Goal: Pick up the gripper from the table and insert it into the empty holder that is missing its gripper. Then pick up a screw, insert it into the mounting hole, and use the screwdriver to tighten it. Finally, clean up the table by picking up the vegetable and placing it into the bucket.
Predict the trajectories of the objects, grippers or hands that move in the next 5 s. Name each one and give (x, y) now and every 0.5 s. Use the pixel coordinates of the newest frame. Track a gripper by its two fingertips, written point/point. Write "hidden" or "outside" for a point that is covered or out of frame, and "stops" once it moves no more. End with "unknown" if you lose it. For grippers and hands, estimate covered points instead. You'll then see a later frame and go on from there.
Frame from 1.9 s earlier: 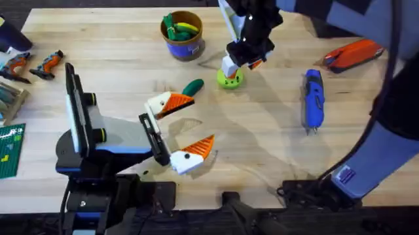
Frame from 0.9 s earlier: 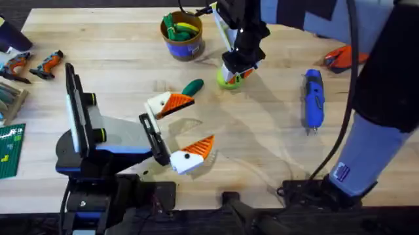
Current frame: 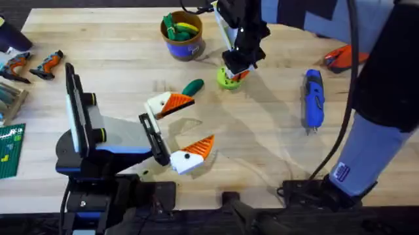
right gripper: (234, 81)/(237, 80) (236, 68)/(239, 67) (229, 51)/(232, 50) (194, 66)/(198, 66) (167, 92)/(170, 92) (164, 100)/(167, 100) (161, 105)/(164, 105) stops

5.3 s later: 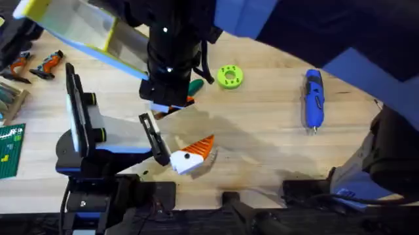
small black screw: hidden hidden hidden (163, 103) (163, 103) (163, 103) (163, 103) (167, 113) (170, 120) stops
left gripper: (194, 101)/(214, 134) (194, 101)/(214, 134) (196, 102)/(215, 136) (196, 102)/(215, 136) (196, 102)/(215, 136) (196, 102)/(215, 136) (196, 102)/(215, 136) (200, 110)/(208, 125) (203, 116)/(204, 117) stops
right gripper: (162, 105)/(165, 105) (160, 106)/(164, 106) (156, 121)/(160, 95) (164, 95)/(166, 72) (215, 58)/(217, 42) (287, 67)/(288, 56) (307, 72)/(308, 63) (309, 73)/(311, 65) (308, 76)/(317, 71) (306, 80)/(326, 79) (303, 84)/(334, 87)

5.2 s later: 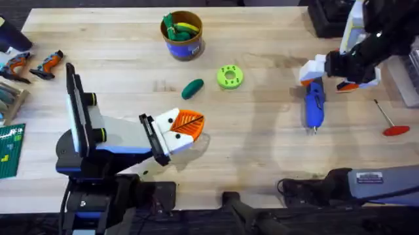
blue electric screwdriver: (314, 99) (314, 99) (314, 99) (314, 99) (313, 99) (313, 85) (313, 63) hidden hidden (230, 3) (217, 16)
small metal screwdriver bit: (316, 132) (316, 132) (316, 132) (316, 132) (313, 132) (310, 121) (301, 87) (280, 49) (259, 11) (223, 31) (201, 58)
right gripper: (302, 86)/(337, 91) (300, 86)/(335, 91) (293, 93)/(327, 99) (293, 93)/(326, 98) (302, 93)/(322, 96) (303, 77)/(322, 81) (303, 54)/(323, 59) outside outside outside outside

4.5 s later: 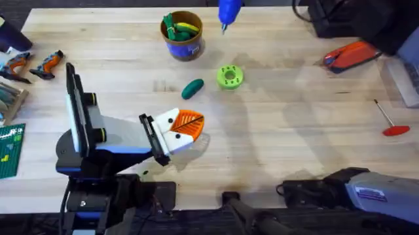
blue electric screwdriver: (230, 3) (217, 16) (185, 33) (174, 45) (167, 52) (164, 58) (163, 58) (162, 60) (161, 61) (162, 56) (171, 30)
small metal screwdriver bit: (223, 31) (201, 58) (176, 82) (173, 98) hidden hidden hidden hidden hidden hidden (173, 90)
right gripper: outside outside (176, 10)/(182, 3) (161, 45)/(169, 20) (155, 67)/(164, 37) (153, 76)/(161, 43) (152, 77)/(160, 45) (151, 79)/(159, 47) (150, 80)/(158, 48) (151, 72)/(159, 40) (159, 25)/(167, 4)

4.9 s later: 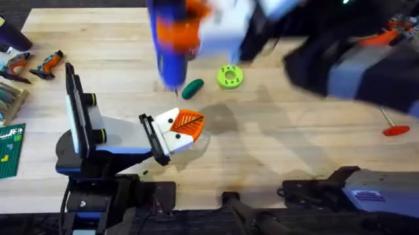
small black screw: (170, 120) (170, 120) (170, 120) (170, 120) (170, 120) (170, 120) (166, 117) (147, 102) (121, 80) hidden hidden
blue electric screwdriver: (170, 32) (175, 20) (223, 31) (294, 46) (289, 66) (283, 69) stops
small metal screwdriver bit: (176, 93) (163, 79) (159, 72) (159, 72) (159, 72) (159, 72) (159, 72) (159, 72) (159, 72) (159, 72) hidden
left gripper: (203, 116)/(204, 117) (203, 116)/(204, 117) (203, 116)/(204, 117) (203, 116)/(204, 117) (203, 116)/(204, 117) (203, 116)/(204, 117) (199, 112)/(203, 116) (179, 95)/(199, 111) (154, 75)/(187, 94) (159, 56)/(167, 69) (165, 65)/(169, 78)
right gripper: (157, 31)/(166, 5) (165, 0)/(170, 0) (211, 8)/(217, 0) (276, 53)/(286, 29) (275, 76)/(281, 55) (271, 83)/(281, 49) (277, 55)/(284, 34) (289, 45)/(292, 32) (296, 51)/(298, 43) (293, 76)/(295, 69) (288, 82)/(290, 76)

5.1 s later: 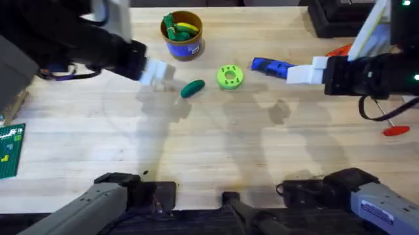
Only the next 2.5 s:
green toy cucumber: (192, 89) (192, 89) (192, 89) (192, 89) (192, 89) (191, 52)
left gripper: (166, 68)/(170, 81) (174, 80)/(187, 93) (184, 83)/(202, 100) (185, 85)/(201, 101) (188, 87)/(199, 97) (188, 48)/(197, 57)

